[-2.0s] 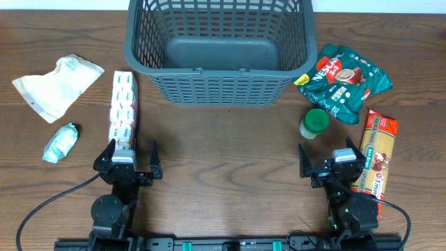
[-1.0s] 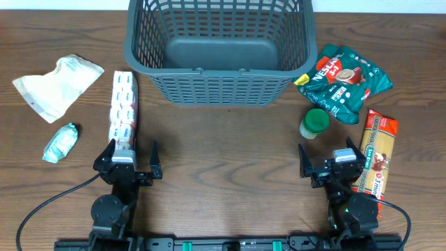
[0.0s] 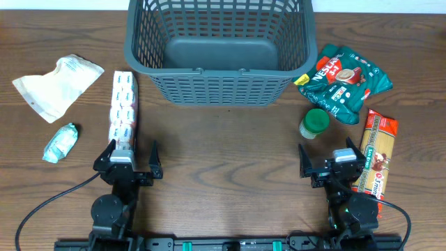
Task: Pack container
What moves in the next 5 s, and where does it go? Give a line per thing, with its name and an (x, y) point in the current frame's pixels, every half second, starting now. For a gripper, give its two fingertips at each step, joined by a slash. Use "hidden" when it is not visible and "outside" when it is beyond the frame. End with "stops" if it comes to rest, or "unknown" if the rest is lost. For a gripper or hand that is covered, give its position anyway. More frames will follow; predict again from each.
white tissue multipack: (123, 119) (123, 119) (123, 119) (124, 119) (124, 119) (123, 119) (110, 101) (82, 57) (132, 14) (209, 10) (215, 28)
robot's left gripper: (116, 141)/(154, 142) (96, 137)/(136, 130) (88, 120)/(127, 108) (90, 118)/(126, 111) (101, 118)/(133, 116) (111, 126)/(134, 124) (118, 129)/(126, 128) (81, 64)/(91, 62) outside outside/(222, 3) (212, 20)/(223, 44)
robot's right gripper: (305, 144)/(343, 139) (314, 144)/(350, 146) (331, 128)/(370, 135) (325, 118)/(362, 124) (323, 118)/(360, 124) (323, 119)/(360, 124) (323, 119)/(360, 124) (323, 119)/(360, 125) (323, 119)/(360, 125) (322, 124)/(359, 129) (322, 124)/(359, 130)

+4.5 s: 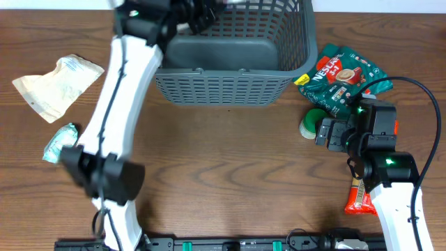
white tissue multipack: (209, 10) (215, 28) (222, 46) (226, 61) stops
beige paper pouch: (57, 86) (57, 86) (57, 86) (57, 86) (57, 86) (57, 86) (57, 86) (57, 86) (59, 84) (61, 79) (53, 50)
robot's left gripper: outside/(222, 3) (212, 20)/(223, 44) (207, 5)/(224, 39) outside (12, 67)/(9, 24) (48, 78)/(29, 47) (60, 79)/(42, 54) (69, 88)/(50, 64) (68, 85)/(57, 68) (65, 78)/(63, 72) (48, 43)/(49, 37)
robot's right gripper: (322, 124)/(359, 129) (322, 124)/(359, 130) (322, 124)/(359, 130) (322, 124)/(359, 130) (319, 123)/(355, 129) (320, 119)/(354, 128) (317, 121)/(350, 134) (316, 122)/(348, 137) (316, 123)/(347, 138) (316, 127)/(347, 142) (320, 126)/(352, 141)

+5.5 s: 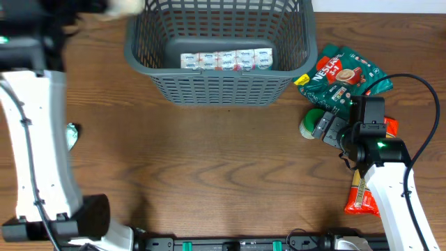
beige paper pouch: (115, 7) (187, 8) (212, 28) (214, 42) (210, 44) stops
small light teal packet: (61, 143) (61, 143) (61, 143) (61, 143) (61, 143) (61, 143) (61, 143) (61, 143) (61, 143) (65, 142) (62, 124)
robot's left gripper: outside outside (206, 19)/(208, 23) (196, 17)/(206, 40) outside/(201, 20) (18, 62)/(59, 34) (32, 148)/(15, 113) (63, 151)/(43, 128) (70, 156)/(52, 135) (69, 153)/(62, 143) (53, 121)/(54, 115)

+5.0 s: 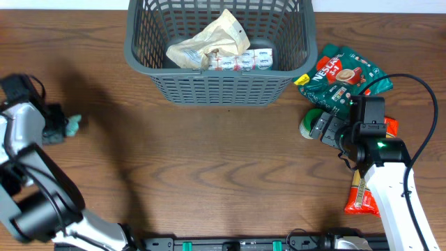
beige paper pouch: (210, 44) (210, 44) (210, 44) (210, 46) (210, 48) (210, 53) stops
small light teal packet: (61, 130) (75, 46) hidden hidden (203, 29) (190, 40) stops
robot's left gripper: (57, 129)/(57, 123) (63, 28)/(70, 25) outside/(182, 6) (191, 15)/(193, 20) (179, 12)/(190, 36) (172, 5)/(193, 36) (58, 22)/(105, 21) (42, 72)/(81, 57) (54, 82)/(90, 68) stops
robot's right gripper: (318, 123)/(350, 138) (318, 120)/(350, 135) (318, 118)/(350, 132) (318, 121)/(350, 135) (317, 122)/(349, 136) (318, 121)/(350, 135) (339, 109)/(372, 128) (381, 63)/(412, 88) (351, 81)/(374, 103) (343, 80)/(365, 99) (346, 87)/(351, 91)

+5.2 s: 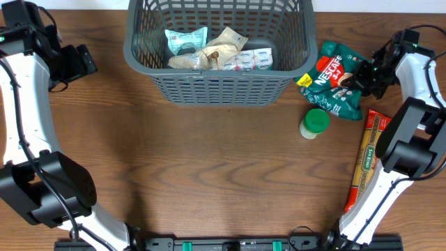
beige paper pouch: (210, 53) (210, 53) (210, 53) (210, 53) (209, 54) (205, 53) (196, 44) (192, 38) stops
green Nescafe bag: (338, 80) (369, 58) (357, 22) (278, 11) (238, 33) (235, 48) stops
robot's right gripper: (349, 88)/(349, 89) (387, 60)/(389, 61) outside outside (250, 20)/(251, 19) (249, 46)/(251, 44) (241, 55)/(261, 27) outside (418, 59)/outside (404, 130)/(438, 162) (370, 151)/(402, 172)

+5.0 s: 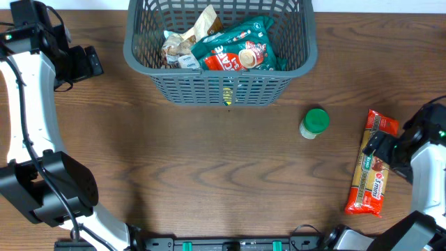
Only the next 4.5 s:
red and yellow spaghetti packet: (372, 162) (372, 162) (370, 160) (369, 150) (381, 94) (339, 53) (293, 22) (236, 27) (217, 47) (222, 71)
robot's right gripper: (370, 151)/(402, 172) (358, 158)/(388, 177) (361, 154)/(380, 166) (369, 151)/(369, 151) (381, 90)/(382, 90) (356, 25)/(357, 25) outside (228, 1)/(229, 0) (215, 53)/(215, 53) (226, 68)/(227, 66)

